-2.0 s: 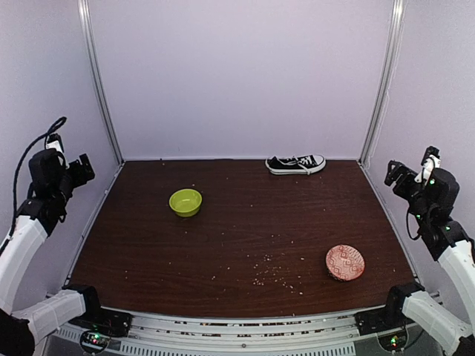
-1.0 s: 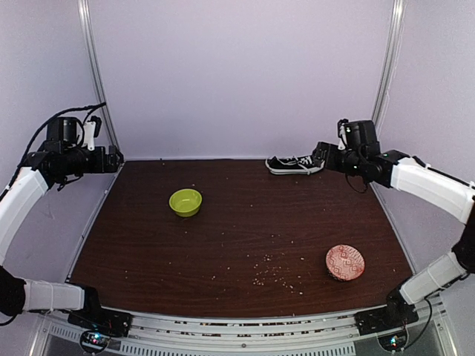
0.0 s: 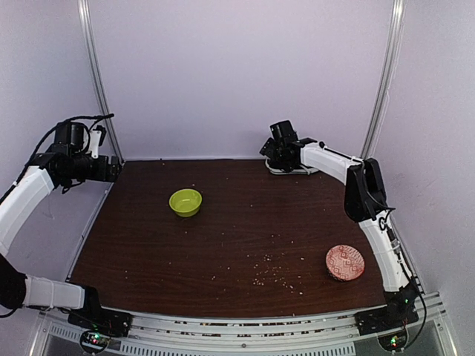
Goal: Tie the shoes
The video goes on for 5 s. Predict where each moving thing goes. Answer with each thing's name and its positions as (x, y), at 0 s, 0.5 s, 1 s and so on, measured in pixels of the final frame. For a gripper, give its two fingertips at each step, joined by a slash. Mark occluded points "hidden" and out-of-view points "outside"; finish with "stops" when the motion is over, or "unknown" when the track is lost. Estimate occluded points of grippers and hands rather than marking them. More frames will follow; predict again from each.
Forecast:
black sneaker with white laces: (295, 165) (295, 165) (295, 164) (293, 162) (299, 166) (310, 174) (295, 194) (268, 236) (260, 247) stops
left gripper: (120, 174)/(120, 160) (121, 174)/(120, 161) (121, 175)/(120, 163) (121, 177)/(121, 165) (121, 177)/(121, 165) (121, 177)/(121, 165) (121, 178)/(121, 166) (123, 180)/(123, 168) (130, 183)/(130, 172) (158, 204)/(157, 194) (191, 229)/(188, 220)
right gripper: (269, 162)/(261, 151) (295, 169)/(284, 148) (301, 173)/(294, 153) (299, 171)/(295, 155) (306, 172)/(303, 157) (322, 177)/(317, 161) (310, 191)/(301, 176) (284, 232)/(276, 217) (277, 232)/(273, 221) (289, 221)/(286, 215) (303, 214)/(299, 212)

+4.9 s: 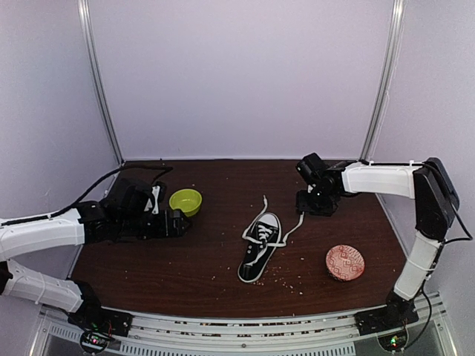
black sneaker with white laces: (260, 247) (260, 247) (260, 247) (260, 247) (260, 247) (260, 257) stops
left gripper: (189, 228)/(187, 219) (202, 238)/(199, 229) (233, 253)/(229, 243) (246, 266)/(248, 250) (252, 272)/(257, 253) (252, 281)/(258, 261) (253, 252)/(255, 239) (256, 247)/(256, 237) (257, 249)/(256, 239) (255, 249)/(255, 240) (251, 252)/(252, 242)
right gripper: (304, 213)/(300, 211) (298, 224)/(291, 222) (297, 227)/(290, 224) (304, 241)/(300, 238) (306, 249)/(303, 246) (295, 260)/(293, 255) (302, 258)/(301, 251) (310, 257)/(310, 249) (311, 259)/(311, 247) (294, 245)/(292, 230) (268, 222)/(264, 211)

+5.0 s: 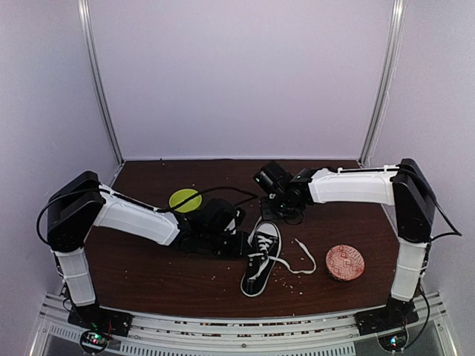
left gripper: (251, 252)/(252, 242) (250, 254)/(251, 242) (251, 255)/(252, 243) (252, 257)/(254, 243) (254, 260)/(257, 246) (254, 260)/(256, 247) (244, 258)/(244, 249) (231, 259)/(230, 253) (236, 251)/(235, 247) (260, 246)/(260, 240) (264, 240)/(263, 234)
right gripper: (266, 220)/(261, 210) (263, 219)/(256, 212) (260, 218)/(251, 213) (260, 218)/(251, 212) (258, 220)/(249, 214) (257, 222)/(248, 217) (256, 225)/(249, 221) (255, 219)/(251, 216) (257, 200)/(255, 197) (275, 185)/(274, 182) (280, 186)/(280, 183)

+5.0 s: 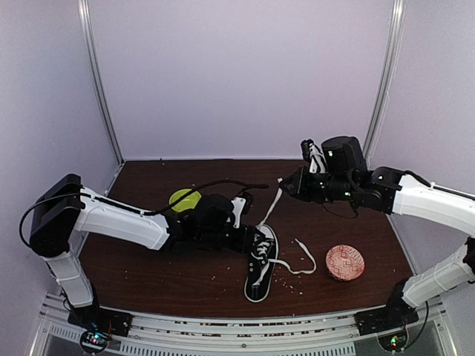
left gripper: (264, 240)/(263, 234) (266, 237)/(265, 234) (259, 240)/(258, 237) (253, 241)/(252, 238) (251, 241)/(250, 238) (251, 241)/(250, 238) (252, 241)/(252, 238) (262, 248)/(262, 245) (270, 242)/(270, 239) (270, 237)/(270, 234) (264, 240)/(264, 236)
right gripper: (281, 186)/(280, 183) (284, 185)/(283, 182) (271, 202)/(271, 188) (287, 227)/(285, 212) (299, 249)/(293, 236) (303, 255)/(296, 243) (306, 252)/(302, 243) (297, 207)/(296, 203) (288, 181)/(287, 178) (283, 179)/(283, 176) (283, 180)/(282, 177)

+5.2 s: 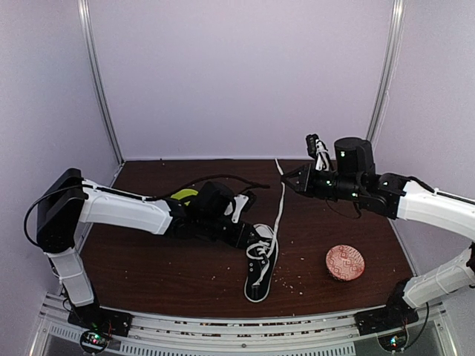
left gripper: (260, 242)/(260, 237) (258, 246)/(259, 240) (258, 247)/(259, 242) (262, 245)/(263, 241) (276, 240)/(276, 237) (279, 238)/(279, 235) (276, 240)/(276, 237) (264, 244)/(264, 241) (259, 243)/(259, 240) (263, 240)/(263, 237) (262, 240)/(262, 237)
right gripper: (282, 180)/(281, 177) (282, 182)/(281, 179) (283, 182)/(282, 179) (284, 181)/(283, 178) (283, 179)/(283, 177) (282, 179)/(281, 177) (278, 183)/(277, 180) (262, 191)/(262, 188) (260, 202)/(258, 198) (279, 215)/(273, 209) (273, 225)/(266, 220)

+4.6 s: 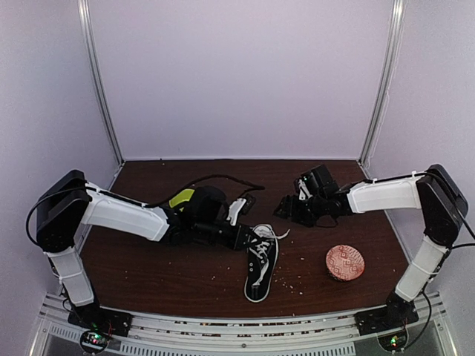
right gripper: (280, 218)/(273, 212) (270, 228)/(263, 223) (267, 226)/(264, 223) (286, 225)/(285, 222) (297, 238)/(293, 231) (288, 251)/(283, 242) (281, 257)/(276, 245) (281, 256)/(277, 247) (275, 226)/(273, 222) (279, 218)/(276, 210) (290, 240)/(287, 229)

